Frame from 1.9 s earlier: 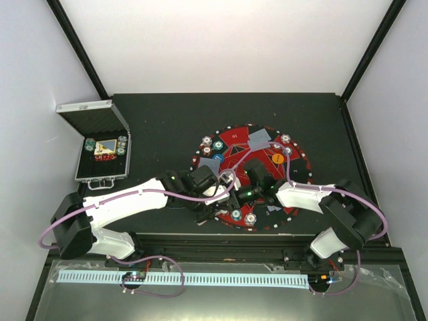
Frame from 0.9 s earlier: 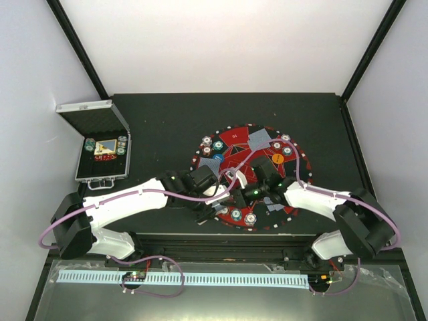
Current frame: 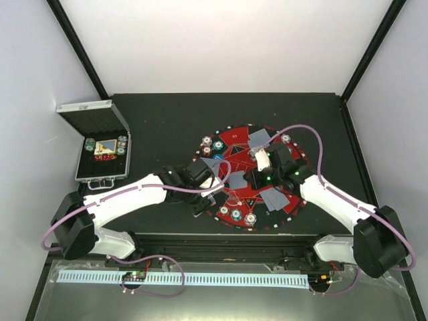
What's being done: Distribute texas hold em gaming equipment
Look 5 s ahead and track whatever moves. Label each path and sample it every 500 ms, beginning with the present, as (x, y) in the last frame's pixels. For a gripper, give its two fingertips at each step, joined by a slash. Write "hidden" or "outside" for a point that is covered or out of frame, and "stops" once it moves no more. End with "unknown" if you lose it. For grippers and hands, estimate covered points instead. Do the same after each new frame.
black-pip playing card: (238, 180) hidden hidden hidden hidden (235, 166) stops
right gripper: (243, 176)/(245, 179) (242, 161)/(245, 163) (230, 174)/(232, 176) (226, 178)/(232, 184) (226, 178)/(233, 185) (236, 184)/(240, 193) (230, 191)/(233, 201) (223, 195)/(226, 204) (220, 198)/(223, 205) (219, 201)/(222, 204) (220, 201)/(222, 204)

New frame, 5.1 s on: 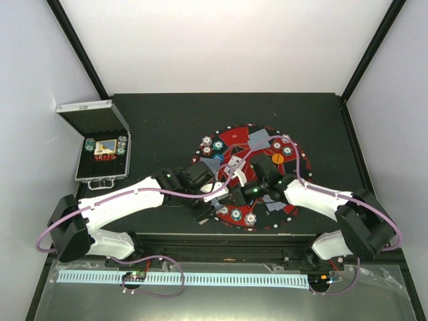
right gripper: (221, 201)/(222, 204) (223, 200)/(224, 203) (225, 199)/(226, 201) (226, 199)/(227, 201) (226, 198)/(228, 200) (227, 198)/(228, 200) (241, 182)/(243, 184) (252, 170)/(255, 172) (243, 177)/(246, 178) (236, 181)/(239, 183) (233, 183)/(237, 185)

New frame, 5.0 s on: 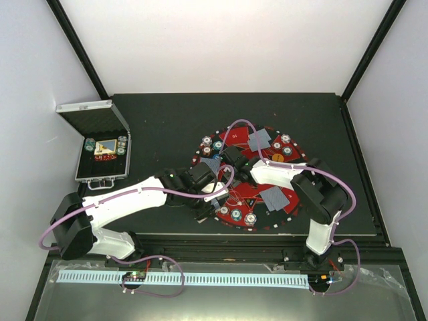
red ace playing card: (214, 203) (214, 203) (214, 203) (214, 203) (214, 203) (214, 203) (215, 203) (215, 203) (216, 202) (218, 201) (226, 195)
right gripper: (233, 183)/(237, 185) (233, 183)/(239, 187) (231, 188)/(236, 195) (228, 193)/(232, 203) (221, 196)/(224, 204) (218, 199)/(221, 206) (218, 201)/(220, 204) (219, 201)/(221, 203) (220, 200)/(222, 202) (223, 198)/(225, 200) (232, 190)/(234, 192)

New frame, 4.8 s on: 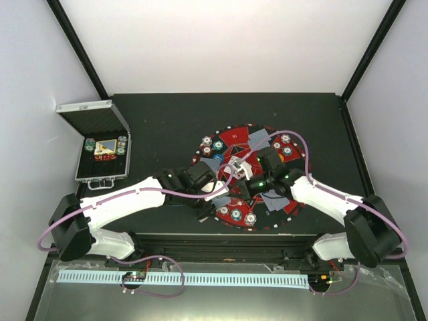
blue-backed card deck: (215, 203) (215, 202) (214, 201) (214, 200) (213, 200) (213, 200) (213, 200) (213, 200) (212, 199) (207, 194) (204, 191)
red ace playing card: (221, 200) (235, 186) hidden hidden hidden hidden hidden (245, 173) stops
blue-backed playing card: hidden (215, 202) (214, 201) (214, 200) (213, 200) (213, 200) (213, 200) (213, 200) (212, 199) (207, 194) (204, 191)
left gripper: (219, 201)/(213, 211) (219, 201)/(213, 210) (218, 200)/(213, 209) (218, 199)/(212, 208) (217, 199)/(212, 208) (217, 199)/(212, 208) (217, 199)/(212, 208) (217, 199)/(212, 208) (216, 197)/(210, 206) (211, 192)/(206, 201) (208, 189)/(204, 198)
right gripper: (228, 195)/(229, 197) (241, 180)/(242, 183) (256, 172)/(258, 174) (258, 170)/(261, 172) (245, 178)/(247, 180) (240, 183)/(244, 184) (238, 182)/(244, 185) (238, 178)/(245, 185) (244, 192)/(251, 200) (246, 207)/(254, 210) (245, 209)/(253, 211)

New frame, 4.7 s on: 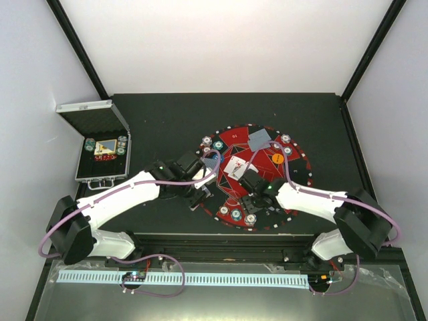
small triangular marker: (250, 203) (250, 203) (250, 203) (250, 203) (249, 194) (238, 174) hidden hidden hidden hidden hidden
right gripper: (245, 209)/(253, 211) (245, 209)/(253, 210) (245, 209)/(253, 209) (245, 208)/(252, 207) (245, 200)/(253, 198) (231, 174)/(238, 172) (224, 157)/(230, 156) (220, 150)/(226, 151) (219, 149)/(225, 150) (217, 147)/(223, 150) (221, 152)/(228, 158)

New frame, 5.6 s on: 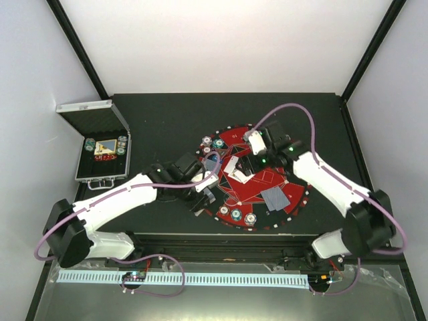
blue-backed card deck: (208, 195) (213, 203) stops
blue-backed playing card: (208, 195) (213, 203) (214, 203) (214, 203) (215, 203) (215, 203) (216, 203) (220, 202) (229, 195) (242, 186) (249, 181)
left gripper: (212, 193)/(207, 203) (217, 201)/(212, 211) stops
right gripper: (237, 167)/(243, 175) (230, 191)/(234, 200) (220, 198)/(224, 206) (219, 200)/(222, 205) (218, 202)/(220, 205) (218, 202)/(220, 204) (220, 201)/(222, 203) (225, 198)/(226, 201) (234, 190)/(236, 193) (246, 181)/(248, 184) (254, 177)/(255, 179)

